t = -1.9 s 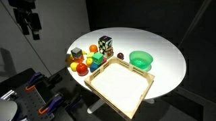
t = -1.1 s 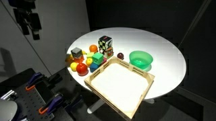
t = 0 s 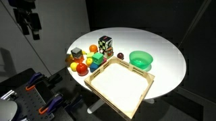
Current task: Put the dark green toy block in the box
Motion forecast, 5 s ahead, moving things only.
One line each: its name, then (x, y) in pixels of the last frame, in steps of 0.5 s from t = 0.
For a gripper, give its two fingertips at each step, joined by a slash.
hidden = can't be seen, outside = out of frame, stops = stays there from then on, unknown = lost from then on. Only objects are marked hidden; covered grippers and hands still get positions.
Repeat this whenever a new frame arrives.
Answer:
gripper: (37, 40)/(27, 35) (37, 40)/(27, 35) (37, 40)/(27, 35) (37, 40)/(27, 35) (37, 40)/(27, 35) (37, 40)/(27, 35) (38, 39)/(28, 35) (46, 37)/(36, 35) (57, 32)/(46, 33) (60, 30)/(49, 31) (58, 30)/(46, 28)

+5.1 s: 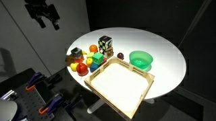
gripper: (57, 30)/(45, 28) (57, 30)/(43, 27) (57, 30)/(43, 27) (57, 30)/(43, 27) (57, 32)/(44, 30) (63, 38)/(51, 34) (72, 42)/(60, 39) (79, 43)/(67, 39) (86, 41)/(74, 38) (92, 40)/(80, 37) (98, 43)/(86, 40)

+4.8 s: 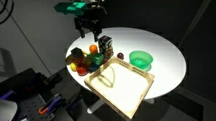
gripper: (96, 41)/(84, 38) (98, 47)/(86, 43) (100, 50)/(88, 47) (104, 48)/(92, 46) (103, 49)/(91, 47) (102, 52)/(91, 48) (102, 52)/(91, 49) (102, 54)/(91, 51) (102, 55)/(90, 51) stops

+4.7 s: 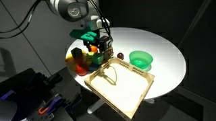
dark green toy block: (98, 58) (98, 58) (98, 58) (98, 58) (98, 58) (101, 55) (104, 55) (108, 58) (112, 63) (114, 68) (113, 73)
gripper: (102, 55)/(90, 52) (102, 56)/(90, 53) (103, 57)/(92, 54) (102, 58)/(95, 56) (101, 58)/(95, 56) (104, 53)/(98, 51) (106, 53)/(100, 51) (111, 58)/(105, 55) (116, 63)/(109, 59) (118, 67)/(112, 63) (116, 72)/(110, 68)

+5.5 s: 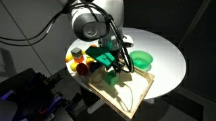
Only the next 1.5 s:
gripper: (116, 75)/(108, 70) (119, 74)/(107, 67) (123, 65)/(111, 59) (122, 56)/(109, 51)

